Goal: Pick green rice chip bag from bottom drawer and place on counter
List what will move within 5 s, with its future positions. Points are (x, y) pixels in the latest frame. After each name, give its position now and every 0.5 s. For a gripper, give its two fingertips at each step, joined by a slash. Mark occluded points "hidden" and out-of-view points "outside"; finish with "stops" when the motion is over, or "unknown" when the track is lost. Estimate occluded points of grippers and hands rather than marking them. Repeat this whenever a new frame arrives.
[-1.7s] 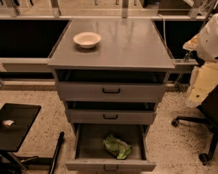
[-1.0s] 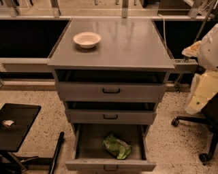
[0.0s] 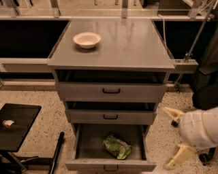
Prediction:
robot gripper: (163, 109)/(165, 167) (154, 127)/(157, 170) (145, 145)/(148, 172) (137, 154)/(141, 173) (134, 147)/(137, 173) (131, 141)/(132, 173) (128, 134)/(128, 172) (124, 131)/(124, 170) (124, 131)/(121, 167) (119, 134)/(113, 168) (117, 135)/(110, 169)

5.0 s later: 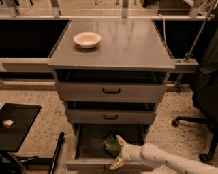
robot gripper: (117, 135)/(110, 169) (125, 128)/(115, 158) (127, 125)/(116, 154) (126, 126)/(115, 153) (124, 126)/(114, 153) (123, 127)/(112, 154) (121, 129)/(110, 154) (118, 132)/(107, 155) (116, 135)/(105, 157) (114, 137)/(106, 154) (112, 139)/(106, 152)

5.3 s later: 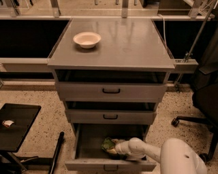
green rice chip bag: (115, 148) (117, 145) (119, 143) (121, 137) (120, 133) (119, 128) (118, 122) (115, 116) (115, 114) (114, 98) (115, 84)
robot gripper: (111, 140)/(107, 151) (114, 137)/(109, 147) (116, 134)/(111, 144) (116, 129)/(111, 139) (114, 125)/(110, 136) (113, 122)/(109, 132) (111, 117)/(107, 129) (107, 112)/(102, 124) (107, 110)/(102, 123) (104, 94)/(101, 107) (104, 81)/(100, 94)

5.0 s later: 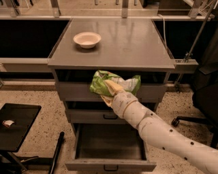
green rice chip bag: (115, 84) (121, 70) (129, 47) (130, 20) (126, 4) (126, 18) (124, 44) stops
robot gripper: (104, 81)/(100, 94) (109, 66)/(106, 80) (116, 42)/(113, 57) (116, 15)/(113, 32) (112, 0)/(110, 16) (114, 12)/(113, 28) (115, 37)/(114, 52) (114, 40)/(114, 54) (113, 41)/(114, 55) (115, 38)/(114, 56) (120, 29)/(114, 60)

